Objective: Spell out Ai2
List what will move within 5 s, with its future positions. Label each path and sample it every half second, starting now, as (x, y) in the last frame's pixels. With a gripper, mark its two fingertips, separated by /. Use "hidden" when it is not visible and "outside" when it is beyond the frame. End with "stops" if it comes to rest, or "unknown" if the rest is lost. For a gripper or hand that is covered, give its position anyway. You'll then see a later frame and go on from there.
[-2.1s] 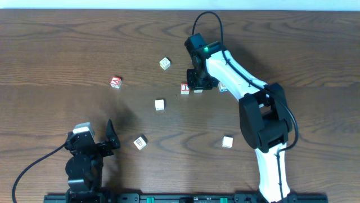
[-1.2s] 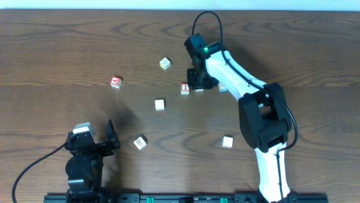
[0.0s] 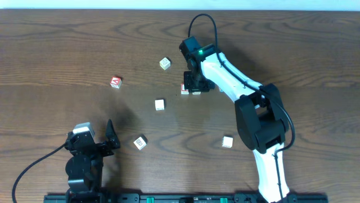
robot's right gripper: (194, 91)/(200, 91) (194, 90)/(200, 90) (193, 90)/(202, 90) (192, 85)/(202, 85) (196, 78)/(205, 78) (211, 82)/(211, 82) (211, 87)/(211, 87) (203, 87)/(203, 87) (200, 87)/(200, 87) (210, 71)/(210, 71) (230, 54)/(230, 54)

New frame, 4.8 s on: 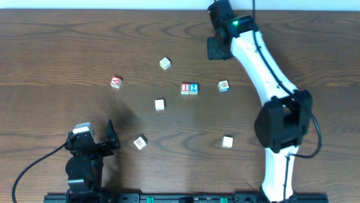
robot's left gripper: (81, 126)/(109, 121) (81, 126)/(109, 121) (81, 126)/(109, 121) (81, 126)/(109, 121) (80, 126)/(109, 121) (86, 118)/(114, 116) (90, 114)/(117, 111) (83, 78)/(110, 72) (82, 63)/(107, 53) (98, 58)/(119, 47) (111, 82)/(124, 64)
robot's right gripper: (222, 54)/(222, 54) (244, 57)/(244, 57) (269, 107)/(269, 107) (285, 151)/(287, 151) (269, 152)/(305, 151) stops

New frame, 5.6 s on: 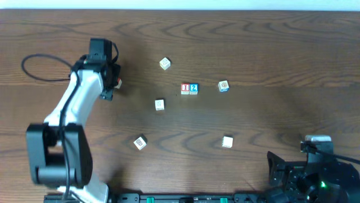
robot's left gripper: (106, 91)/(111, 72) (110, 85)/(116, 68) (112, 88)/(118, 71) (112, 90)/(118, 73) (110, 90)/(116, 73) (113, 90)/(119, 74) (114, 88)/(119, 76) (115, 87)/(118, 77) (115, 85)/(118, 79) stops

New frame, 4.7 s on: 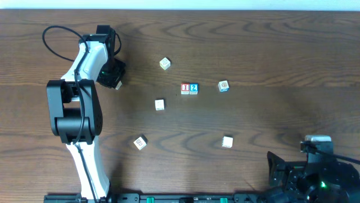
red letter A block: (116, 83) (116, 82) (133, 70) (154, 73) (162, 76) (168, 80) (172, 84) (173, 86) stops
robot's left gripper: (115, 86)/(118, 81) (114, 85)/(119, 80) (131, 72)/(137, 70) (152, 74)/(158, 74) (159, 76)/(166, 76) (171, 80)/(177, 81) (168, 86)/(175, 86) (170, 87)/(177, 87) stops

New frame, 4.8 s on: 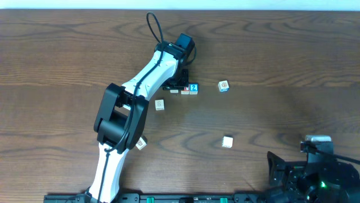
robot's left gripper: (172, 88)/(178, 88) (171, 91)/(177, 91) (171, 90)/(178, 90) (171, 90)/(178, 90) (170, 90)/(179, 90) (170, 86)/(180, 86) (166, 78)/(173, 78) (160, 85)/(160, 85) (167, 88)/(168, 88) (169, 86)/(170, 86) (170, 85)/(171, 85)

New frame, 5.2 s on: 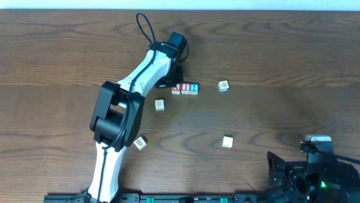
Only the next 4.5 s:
robot's left gripper: (170, 85)/(171, 85) (171, 86)/(172, 85) (171, 86)/(172, 86) (172, 85)/(172, 85) (159, 84)/(159, 84) (119, 51)/(145, 41) (96, 55)/(126, 44) (53, 63)/(95, 55) (8, 130)/(48, 108) (45, 136)/(74, 118)

